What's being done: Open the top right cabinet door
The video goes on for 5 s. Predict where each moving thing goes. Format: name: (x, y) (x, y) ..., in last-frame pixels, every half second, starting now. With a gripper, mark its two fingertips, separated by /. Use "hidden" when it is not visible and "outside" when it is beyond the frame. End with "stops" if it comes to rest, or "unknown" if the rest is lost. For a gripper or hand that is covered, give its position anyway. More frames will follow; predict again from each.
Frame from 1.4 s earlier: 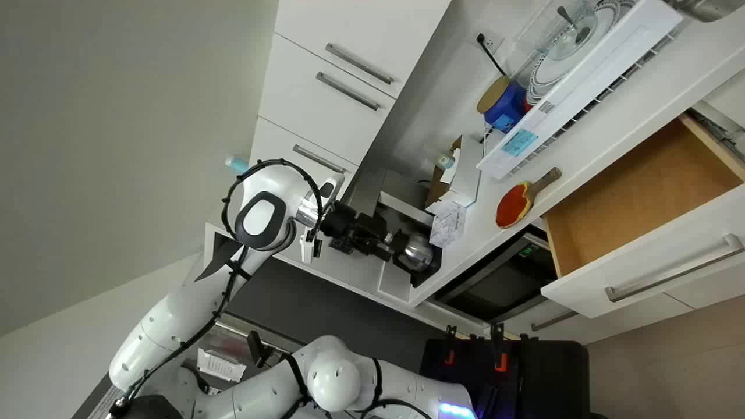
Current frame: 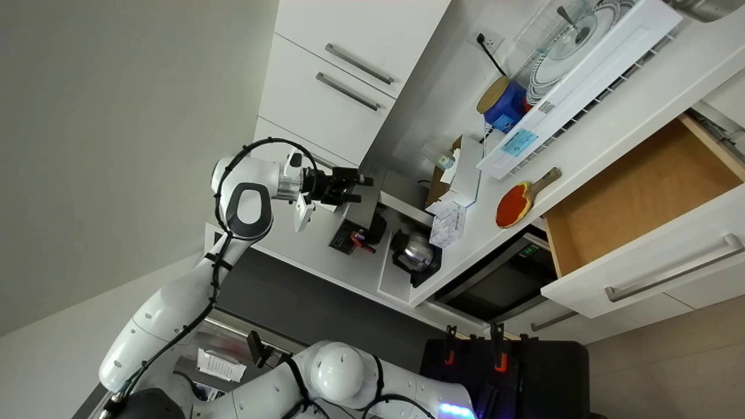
gripper: (372, 181)/(361, 198) (368, 174)/(358, 191) (360, 139)/(350, 157) (343, 103)/(335, 122) (344, 83)/(337, 104) (345, 82)/(337, 102) (344, 76)/(337, 96) (346, 67)/(339, 89) (354, 69)/(346, 90) (357, 67)/(349, 88) (381, 58)/(371, 80)

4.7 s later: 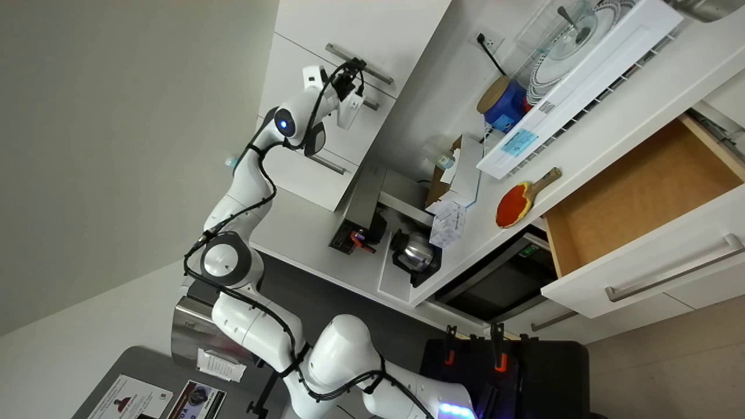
gripper: (364, 63)/(355, 84) (380, 58)/(371, 80) (381, 56)/(372, 77) (380, 67)/(376, 75) (380, 70)/(378, 74) (380, 72)/(378, 76) (379, 74)/(376, 78) (379, 73)/(376, 78) (381, 70)/(378, 75) (384, 64)/(378, 73) (376, 34)/(360, 60)

